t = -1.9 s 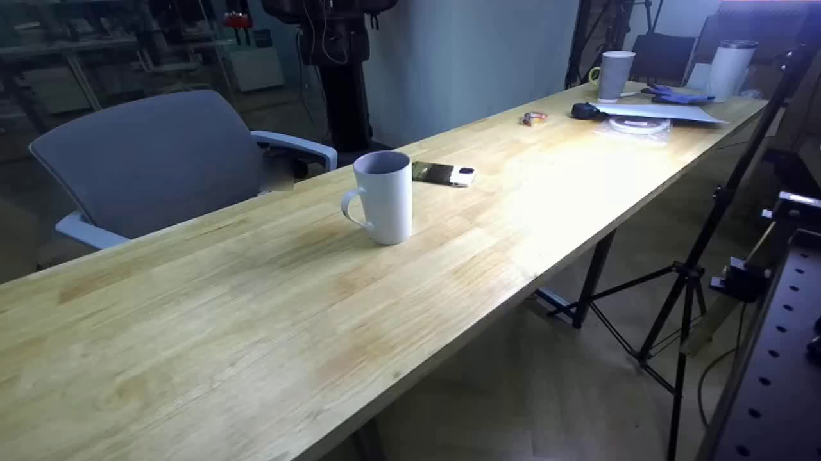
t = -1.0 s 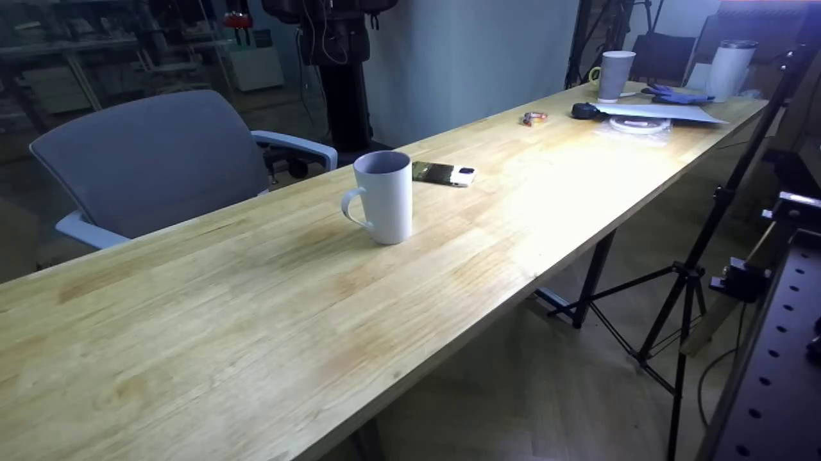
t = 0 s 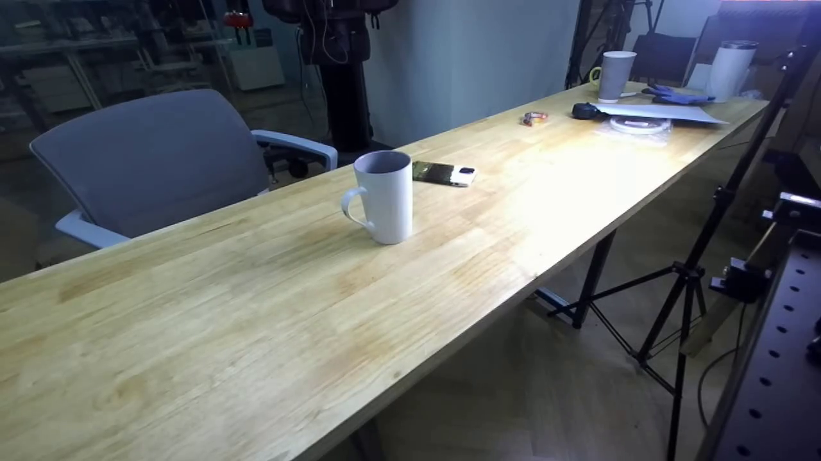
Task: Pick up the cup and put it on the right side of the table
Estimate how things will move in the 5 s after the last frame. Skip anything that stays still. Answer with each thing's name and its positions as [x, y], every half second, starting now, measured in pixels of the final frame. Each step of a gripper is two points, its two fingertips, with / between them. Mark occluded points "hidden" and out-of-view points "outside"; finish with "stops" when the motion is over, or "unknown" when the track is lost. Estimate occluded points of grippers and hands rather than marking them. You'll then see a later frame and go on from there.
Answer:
gripper: outside outside outside outside outside outside [451, 7]/[391, 16] [426, 44]/[367, 55] [419, 70]/[359, 84] [431, 94]/[373, 107] [451, 104]/[395, 118]

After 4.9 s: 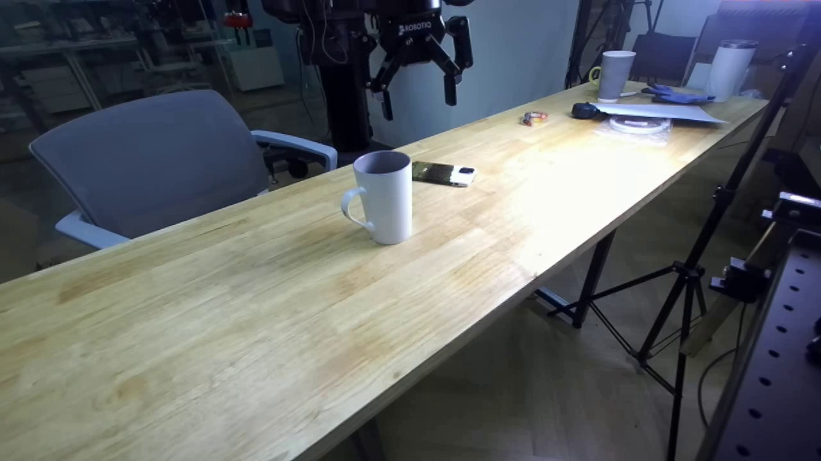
gripper: [449, 104]/[392, 118] [454, 104]/[398, 118] [455, 105]/[398, 120] [455, 121]/[400, 135] [439, 137]/[386, 149] [429, 147]/[378, 160] [425, 157]/[374, 170] [424, 163]/[374, 176] [412, 172]/[384, 179] [402, 175]/[395, 177] [407, 170]/[401, 171]

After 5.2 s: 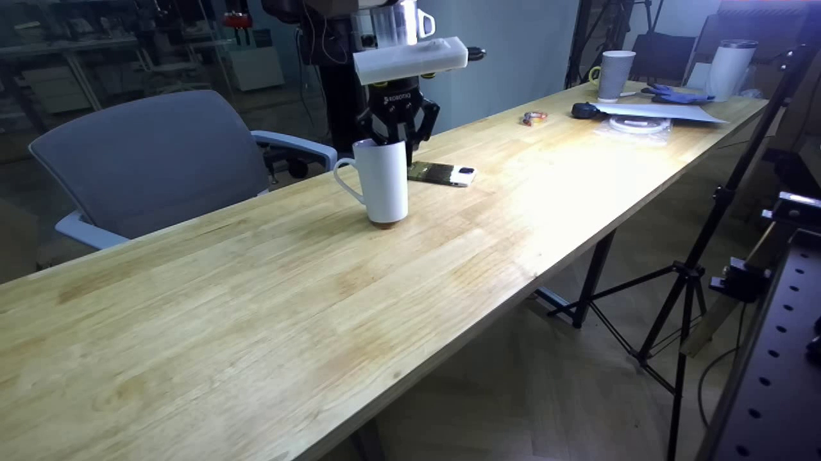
white mug: [378, 181] [376, 167] [379, 158] [394, 150] [414, 142] [422, 137] [427, 132] [436, 133] [439, 137] stops
gripper: [409, 164]/[403, 166] [404, 150]/[398, 152] [404, 144]/[399, 146] [423, 133]/[417, 135] [441, 128]/[435, 129] [449, 123]/[443, 124] [454, 120]/[448, 121] [464, 119]/[458, 120] [468, 130]/[462, 131] stops

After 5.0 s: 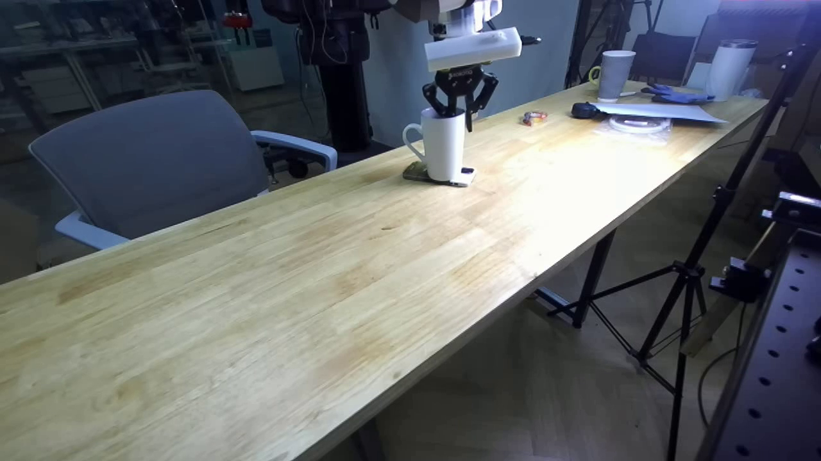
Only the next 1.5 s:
gripper: [469, 129]/[457, 132] [475, 118]/[441, 124] [473, 106]/[429, 115] [459, 77]/[416, 87]

